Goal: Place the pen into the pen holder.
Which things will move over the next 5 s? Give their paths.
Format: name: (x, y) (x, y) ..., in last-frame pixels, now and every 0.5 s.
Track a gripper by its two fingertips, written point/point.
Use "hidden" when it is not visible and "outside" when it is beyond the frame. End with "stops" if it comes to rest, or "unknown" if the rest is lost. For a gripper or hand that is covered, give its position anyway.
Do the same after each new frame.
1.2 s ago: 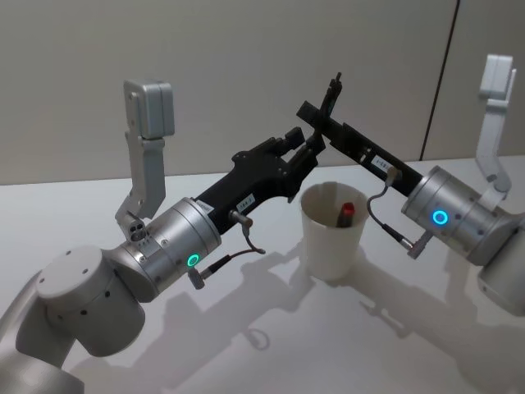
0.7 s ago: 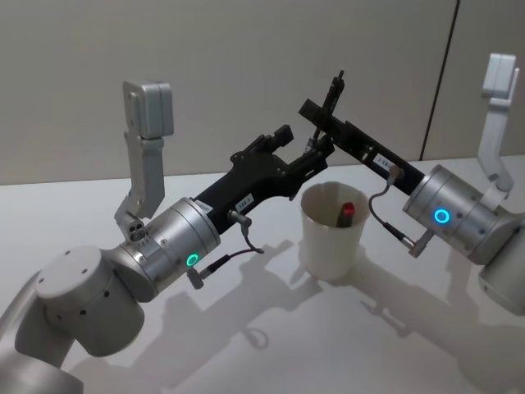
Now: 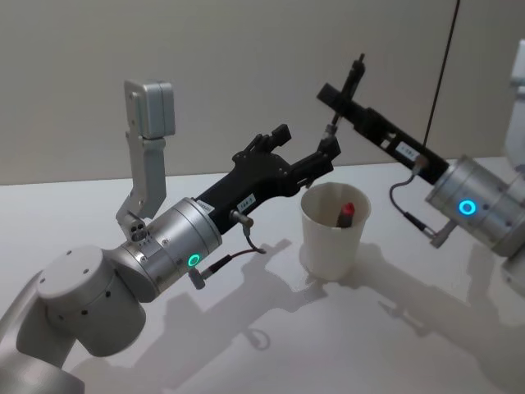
black pen: (336, 121) (365, 107) (384, 109) (392, 118) (388, 129) (379, 141) (371, 149) (357, 171) (339, 204) (336, 210) (336, 210)
robot's right gripper: (326, 89)/(329, 91) (356, 73)/(359, 75) (373, 79)/(376, 79) (378, 91)/(382, 90) (373, 103)/(378, 101) (358, 123)/(363, 119) (349, 132)/(354, 127) (343, 138)/(353, 127) (332, 147)/(360, 120) (342, 140)/(380, 109) (377, 129)/(421, 105)

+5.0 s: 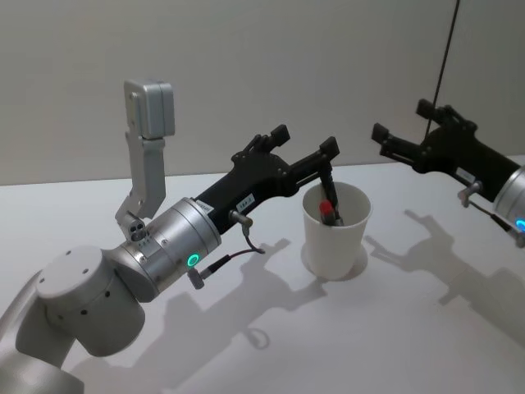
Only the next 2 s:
robot's left gripper: (289, 133)/(336, 148) (265, 141)/(314, 160) (233, 141)/(285, 166) (218, 138)/(271, 165) (218, 138)/(270, 165)
robot's right gripper: (377, 129)/(421, 105) (379, 141)/(425, 117) (389, 165)/(441, 144) (403, 181)/(459, 163) (404, 182)/(460, 164)

